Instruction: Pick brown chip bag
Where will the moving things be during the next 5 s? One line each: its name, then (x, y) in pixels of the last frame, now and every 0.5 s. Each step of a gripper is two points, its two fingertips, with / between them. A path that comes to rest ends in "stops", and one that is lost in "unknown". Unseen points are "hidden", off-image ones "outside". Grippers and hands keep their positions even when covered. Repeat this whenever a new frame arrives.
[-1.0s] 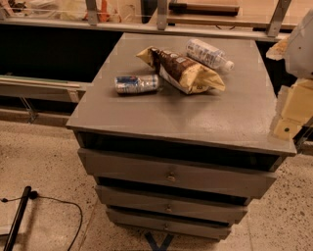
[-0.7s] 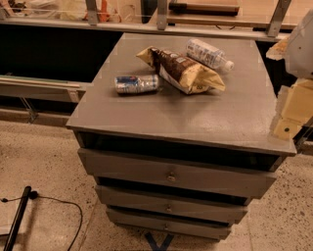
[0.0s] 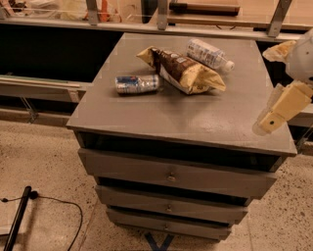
brown chip bag: (181, 71) (181, 71) (181, 71) (181, 71) (181, 71) (181, 71) (181, 71) (181, 71) (181, 71) (179, 64) (177, 58)
robot gripper with yellow fingers: (257, 131)/(265, 54) (238, 115)/(261, 50) (214, 104)/(258, 57) (209, 101)/(256, 64) (200, 100)/(250, 64) (192, 94)/(240, 55) (187, 95)/(230, 51) (183, 96)/(221, 52) (179, 94)/(211, 56) (180, 83)/(203, 55) (181, 73)/(194, 53)

